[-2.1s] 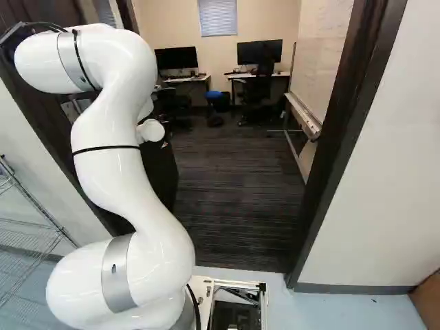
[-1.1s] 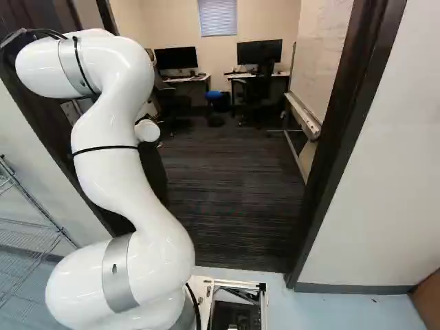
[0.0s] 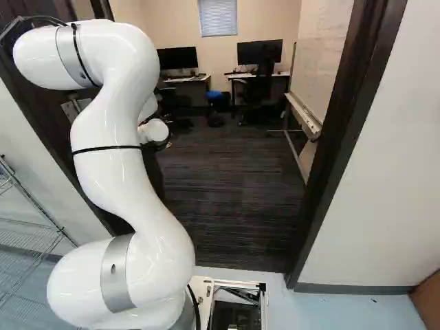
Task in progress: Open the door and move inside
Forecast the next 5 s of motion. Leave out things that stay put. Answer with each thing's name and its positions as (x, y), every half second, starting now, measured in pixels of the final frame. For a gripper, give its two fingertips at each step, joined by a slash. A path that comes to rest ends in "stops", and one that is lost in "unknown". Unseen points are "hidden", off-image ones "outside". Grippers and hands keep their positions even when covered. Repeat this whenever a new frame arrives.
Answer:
black robot gripper: (137, 96)/(163, 96) (144, 95)/(170, 96) (151, 96)/(178, 96) (157, 96)/(187, 97) (164, 97)/(196, 97) (170, 99)/(204, 100) (175, 102)/(211, 102) (175, 104)/(212, 105) (173, 107)/(212, 108) (168, 115)/(210, 116) (165, 125)/(210, 126)

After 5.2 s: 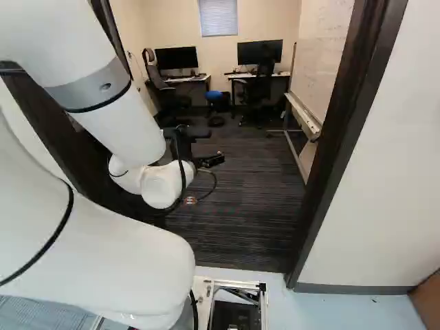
dark wooden door: (92, 96) (92, 97) (91, 100) (87, 107) (82, 117) (77, 128) (72, 140) (64, 156) (57, 176) (47, 196) (36, 218)

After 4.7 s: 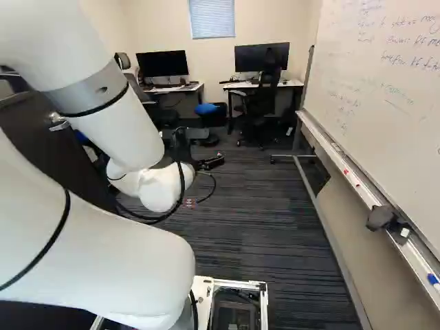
dark wooden door: (43, 204) (32, 227) (23, 248) (17, 270) (14, 290) (10, 309) (5, 319) hidden hidden hidden hidden

